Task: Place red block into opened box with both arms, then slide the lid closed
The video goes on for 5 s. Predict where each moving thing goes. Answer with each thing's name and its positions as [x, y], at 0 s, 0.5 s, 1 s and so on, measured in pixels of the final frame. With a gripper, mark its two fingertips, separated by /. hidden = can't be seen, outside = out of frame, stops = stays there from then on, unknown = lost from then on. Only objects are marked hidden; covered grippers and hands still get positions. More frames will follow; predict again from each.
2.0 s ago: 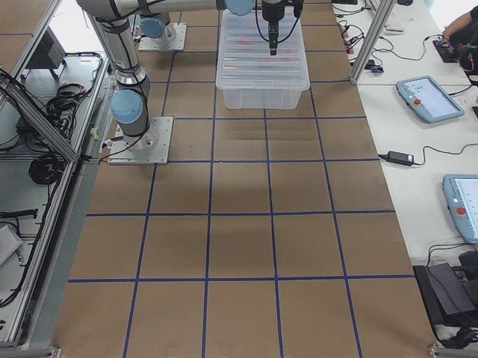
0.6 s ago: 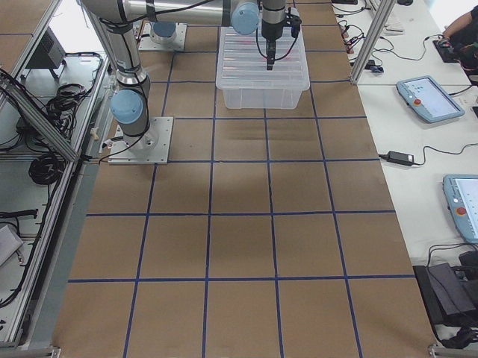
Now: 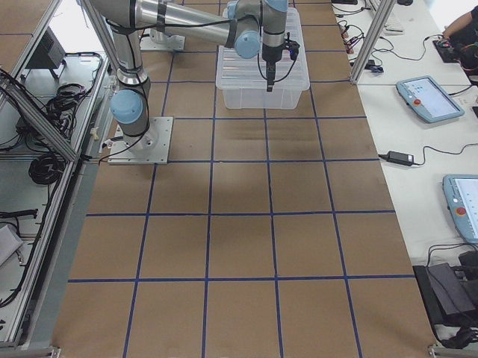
clear plastic box lid: [261, 47] [262, 48] [263, 51] [264, 57] [264, 63] [264, 68] [265, 71] stops
robot's left gripper: outside outside/[259, 5] [251, 5]/[257, 11] [252, 8]/[258, 14] [253, 13]/[260, 19] [255, 16]/[260, 21] [259, 12]/[262, 14] outside outside [266, 13]/[267, 16] [263, 24]/[264, 28]
robot's right gripper: [269, 78]/[270, 91] [267, 87]/[268, 99] [270, 93]/[270, 106] [272, 101]/[270, 113] [273, 107]/[270, 120] [272, 113]/[270, 127] [272, 116]/[270, 130] [273, 118]/[270, 132] [278, 103]/[276, 118] [282, 56]/[282, 72] [274, 45]/[272, 61]

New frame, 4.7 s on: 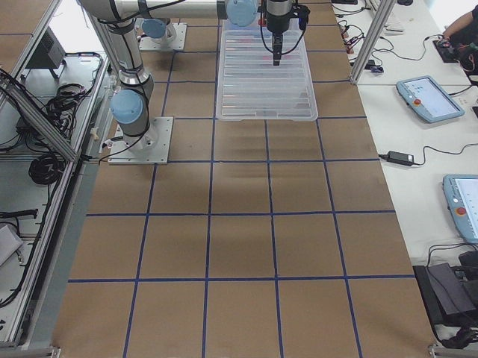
clear plastic box lid: [265, 73] [265, 73] [265, 73] [265, 73] [265, 73] [265, 73] [265, 73] [265, 73] [265, 73] [265, 68] [264, 62]
robot's left gripper: [264, 19]/[265, 23] [262, 27]/[263, 30] [261, 35]/[262, 38] [260, 39]/[260, 43] [261, 30]/[262, 38] [262, 20]/[264, 28] outside/[263, 7] outside outside stops
robot's right gripper: [276, 48]/[276, 64] [274, 45]/[272, 61] [274, 45]/[272, 60] [274, 44]/[272, 60] [274, 45]/[273, 61] [277, 51]/[275, 68] [278, 80]/[276, 98] [266, 114]/[267, 132] [260, 125]/[260, 142] [262, 123]/[262, 141] [265, 109]/[267, 125]

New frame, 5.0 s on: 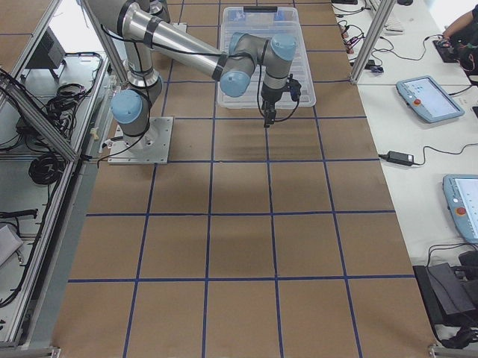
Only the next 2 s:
clear plastic box lid: [264, 62] [264, 50] stops
robot's right gripper: [265, 109]/[267, 125] [266, 94]/[269, 110] [268, 89]/[270, 105] [271, 64]/[274, 80] [264, 48]/[266, 63]

